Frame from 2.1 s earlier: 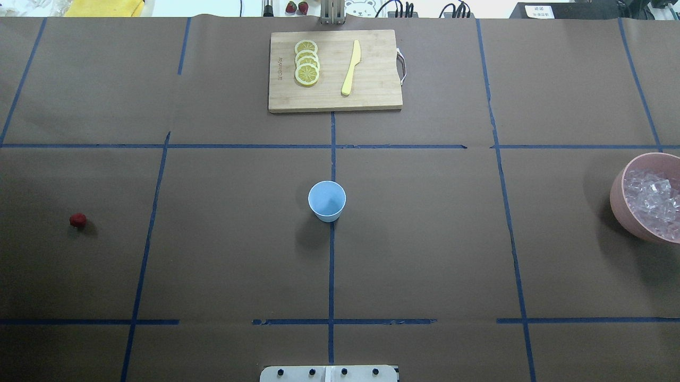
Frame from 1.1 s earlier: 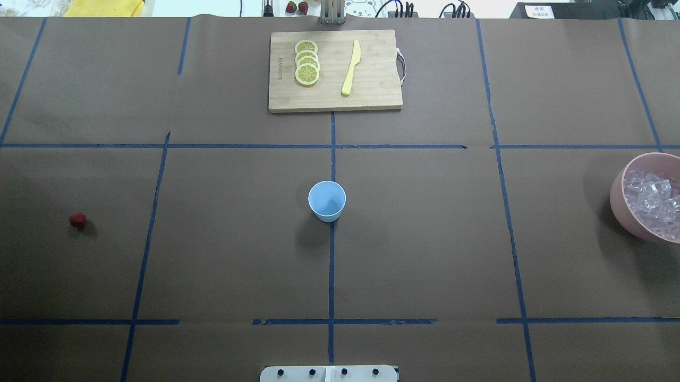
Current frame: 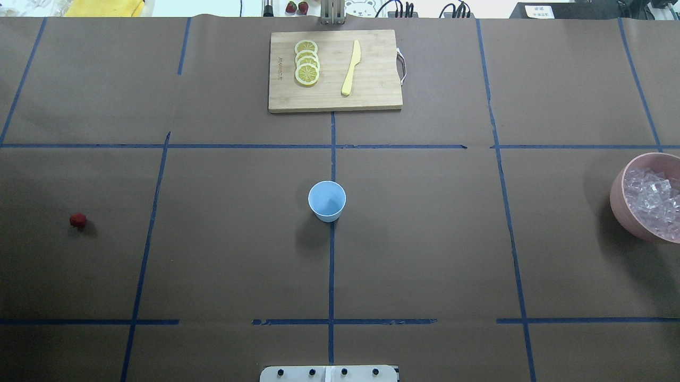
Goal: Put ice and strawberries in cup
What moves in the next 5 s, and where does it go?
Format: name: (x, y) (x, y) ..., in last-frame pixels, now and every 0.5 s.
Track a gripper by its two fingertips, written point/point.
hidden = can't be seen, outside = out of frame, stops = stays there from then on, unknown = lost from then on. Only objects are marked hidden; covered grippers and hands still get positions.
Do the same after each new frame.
clear ice cube: (670, 205) (670, 205) (670, 205) (670, 205) (670, 205) (670, 205) (672, 204) (674, 204) (652, 201) (606, 193) (527, 191)
right gripper: outside outside outside outside outside (676, 203)/(671, 212) (674, 199)/(671, 208) (678, 200)/(674, 208) (656, 198)/(652, 206) (610, 189)/(606, 199) (528, 189)/(529, 197)

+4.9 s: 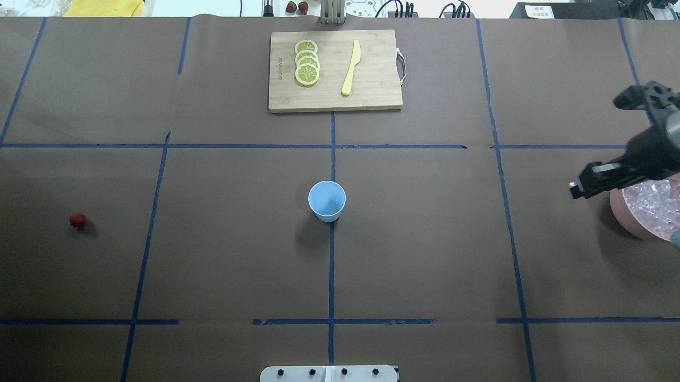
clear ice cube: (573, 188) (427, 199) (368, 201) (346, 203) (333, 205) stops
right gripper: (577, 184)/(573, 194) (423, 199)/(435, 203) (362, 200)/(375, 204) (336, 201)/(356, 207) (318, 201)/(344, 209) (350, 193)/(382, 205) (438, 195)/(473, 206) (537, 199)/(572, 208) (636, 200)/(672, 207) (644, 196)/(678, 203) (646, 195)/(679, 202)

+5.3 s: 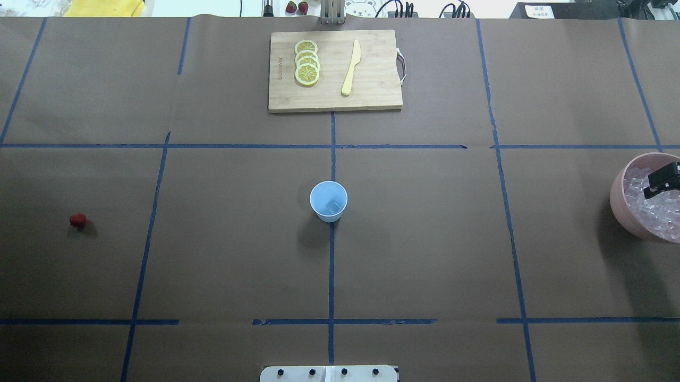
clear ice cube: (659, 208) (659, 208) (659, 208) (659, 208) (659, 208) (657, 206) (655, 204) (637, 192) (569, 169) (464, 179) (359, 188)
right gripper: (646, 195)/(679, 203) (644, 200)/(679, 205) (645, 204)/(677, 208) (647, 205)/(674, 209) (648, 205)/(671, 210) (648, 204)/(666, 208) (648, 201)/(662, 205) (630, 189)/(644, 193) (562, 166)/(575, 172) (457, 175)/(470, 183) (351, 185)/(365, 193)

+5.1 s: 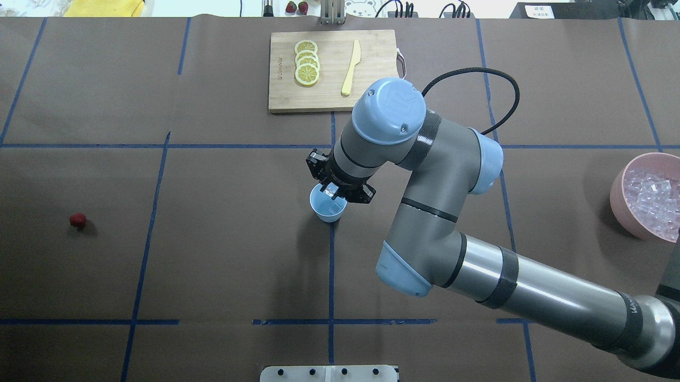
clear ice cube: (330, 191) (326, 200) (324, 205) stops
right gripper: (323, 188)/(337, 196) (317, 194)/(334, 206) (340, 179)/(368, 199) (445, 176)/(483, 194) (564, 190)/(604, 199) (657, 186)/(662, 193) (659, 185)/(665, 193) (654, 187)/(659, 195) (649, 189)/(654, 196) (649, 189)/(654, 196) (654, 185)/(657, 194)

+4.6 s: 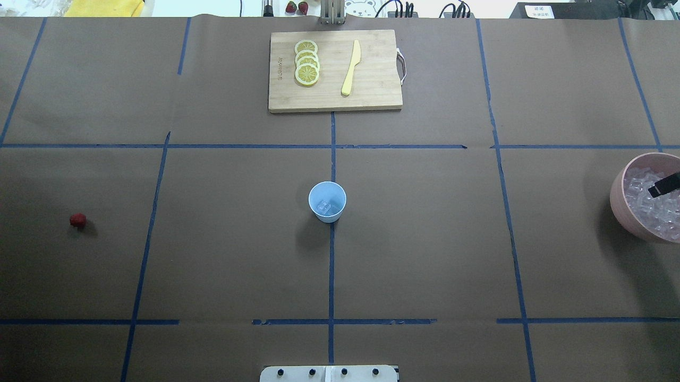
clear ice cube: (659, 188) (659, 188) (665, 178) (654, 168) (552, 177) (443, 188) (357, 194) (335, 198) (328, 200) stops
right gripper: (649, 189)/(654, 196) (655, 184)/(658, 193) (664, 173)/(666, 183) (654, 164)/(656, 174) (547, 173)/(556, 183) (436, 184)/(449, 193) (350, 190)/(362, 200) (323, 188)/(342, 203) (351, 186)/(379, 204) (426, 184)/(461, 205) (501, 183)/(544, 207)

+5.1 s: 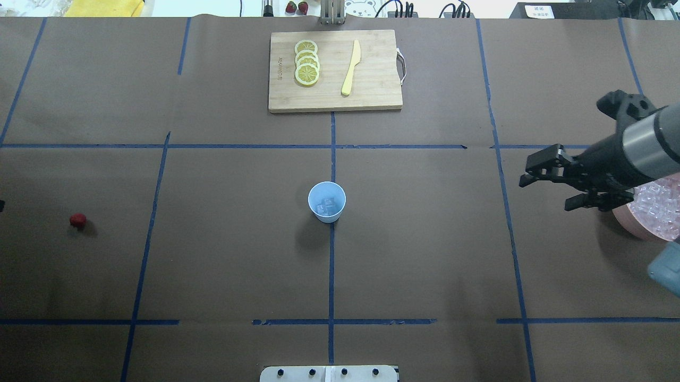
red strawberry: (78, 221) (78, 221) (78, 221) (78, 221) (78, 221) hidden hidden hidden hidden hidden (331, 199)
left gripper: outside outside (96, 212)/(55, 222) (95, 216)/(60, 224) (94, 220)/(68, 227) (93, 221)/(75, 225) (170, 204)/(154, 208) (247, 193)/(231, 197) (308, 188)/(291, 193) (345, 187)/(324, 192) (346, 191)/(314, 198)
right gripper: (522, 183)/(566, 207) (540, 190)/(585, 212) (558, 197)/(605, 216) (567, 201)/(614, 219) (567, 200)/(614, 218) (565, 199)/(612, 217) (577, 197)/(624, 216) (587, 197)/(635, 217) (593, 197)/(641, 218) stops

